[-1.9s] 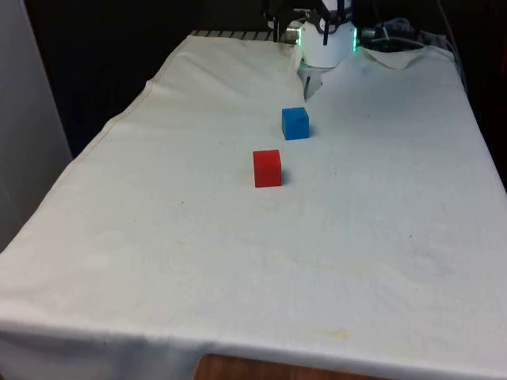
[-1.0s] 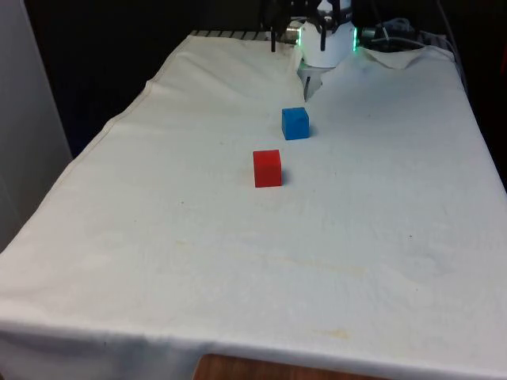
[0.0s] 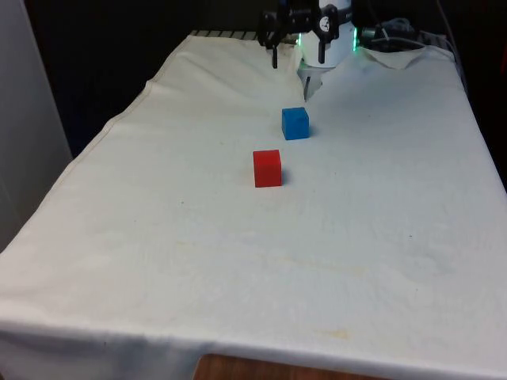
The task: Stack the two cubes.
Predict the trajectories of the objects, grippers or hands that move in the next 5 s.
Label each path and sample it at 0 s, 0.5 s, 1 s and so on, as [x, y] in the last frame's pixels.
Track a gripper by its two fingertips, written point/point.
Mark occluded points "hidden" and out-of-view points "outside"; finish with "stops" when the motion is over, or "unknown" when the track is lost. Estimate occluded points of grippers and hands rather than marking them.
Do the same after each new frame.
black robot gripper: [275, 67]/[322, 63] [275, 73]/[321, 68] [277, 81]/[322, 76] [280, 92]/[324, 87] [280, 103]/[323, 98] [279, 113]/[322, 108] [278, 120]/[320, 114] [277, 126]/[319, 120] [276, 127]/[318, 122] [275, 127]/[317, 123] [279, 129]/[313, 126]

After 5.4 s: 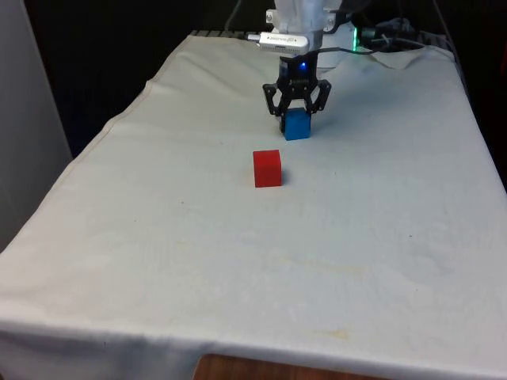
blue cube: [296, 123] [296, 115] [295, 106] [294, 97] [292, 88] [289, 90] [284, 105] [277, 121] [270, 138] [268, 141] [266, 144]
black robot gripper: [283, 131]/[309, 129] [282, 123]/[309, 121] [281, 114]/[308, 112] [279, 106]/[308, 103] [277, 97]/[307, 94] [273, 100]/[305, 96] [268, 114]/[300, 112] [261, 131]/[293, 129] [253, 146]/[286, 145] [248, 144]/[288, 142] [242, 142]/[290, 140]

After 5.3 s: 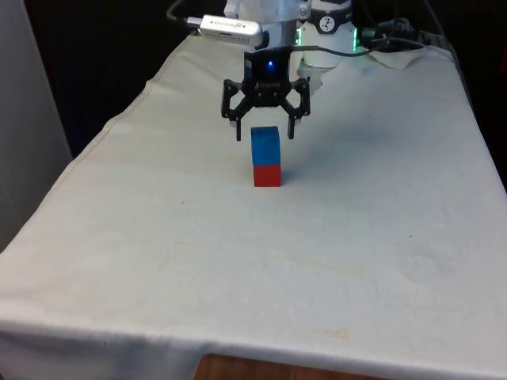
black robot gripper: [238, 140]/[291, 139] [237, 124]/[291, 124] [236, 113]/[290, 114] [236, 104]/[291, 107] [242, 100]/[295, 103] [247, 95]/[299, 99] [259, 87]/[310, 91] [268, 78]/[320, 80] [279, 69]/[331, 70] [290, 60]/[342, 62] [300, 60]/[352, 61]

